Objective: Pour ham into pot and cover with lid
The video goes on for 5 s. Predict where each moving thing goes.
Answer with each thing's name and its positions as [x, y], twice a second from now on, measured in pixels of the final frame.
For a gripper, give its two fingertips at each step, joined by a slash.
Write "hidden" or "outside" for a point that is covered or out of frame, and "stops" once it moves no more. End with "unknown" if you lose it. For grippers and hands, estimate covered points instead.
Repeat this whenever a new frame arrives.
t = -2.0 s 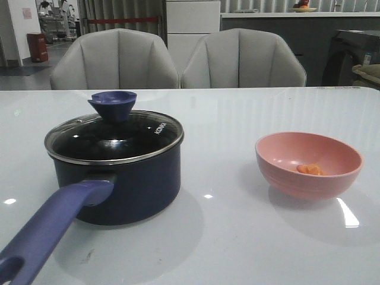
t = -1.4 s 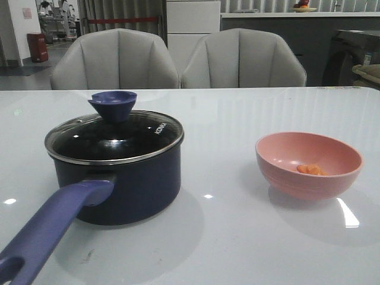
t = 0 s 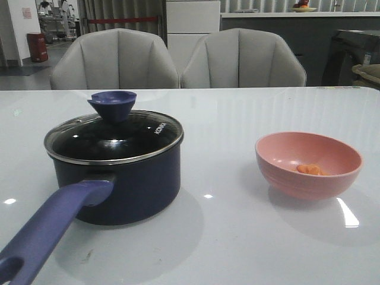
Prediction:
glass lid with blue knob: [114, 133] [114, 133] [114, 133] [114, 133] [114, 133] [114, 133] [114, 133] [116, 133] [111, 124] [95, 100] hidden
robot's left gripper: outside outside outside outside/[40, 8] [88, 62]/[135, 53] [102, 81]/[150, 74] [108, 109]/[154, 104] [119, 107]/[152, 103] [115, 99]/[148, 94] [97, 69]/[129, 63] outside

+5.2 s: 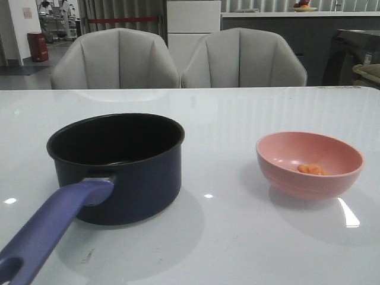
glass lid with blue knob: hidden [2, 177] [3, 182] [4, 185] stops
robot's right gripper: outside outside outside outside outside outside outside outside outside outside [346, 138]/outside

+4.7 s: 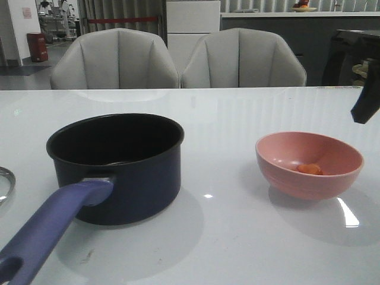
pink bowl: [309, 165] [306, 162] [282, 132] [222, 82] [146, 55] [94, 47] [99, 60] [108, 53] [153, 47] [232, 70] [295, 131]
orange ham slices: [311, 172] [311, 172] hidden [220, 99] [148, 84] [103, 85] [118, 114] hidden [128, 163] stops
robot's right gripper: [375, 115]/outside [343, 154]/[363, 157] [338, 148]/[350, 150] [242, 58]/[253, 57] [165, 17]/[176, 13] [126, 10]/[137, 1] [121, 23]/[128, 10] [118, 12]/outside [183, 34]/[194, 32] [273, 55]/[283, 54] [338, 132]/[349, 131]

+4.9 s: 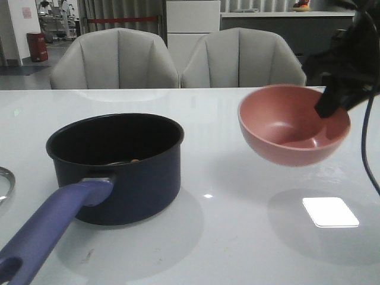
pink bowl: [294, 125] [305, 167] [306, 173] stops
robot's right gripper: [332, 116]/[343, 115] [349, 171]/[372, 172] [351, 77]/outside outside outside stops

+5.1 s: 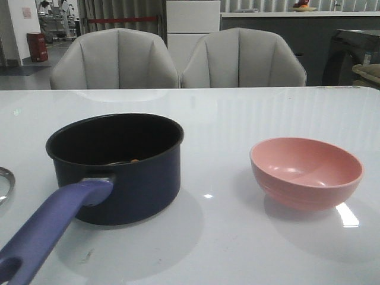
glass lid with blue knob: [4, 185] [3, 184] [3, 170] [38, 131] [89, 94] [101, 110] [104, 123] [104, 132] stops
robot's left gripper: outside outside outside outside/[3, 103] [90, 63]/[116, 63] [106, 76]/[132, 77] [107, 89]/[133, 90] [114, 103]/[141, 104] [114, 92]/[147, 93] outside outside

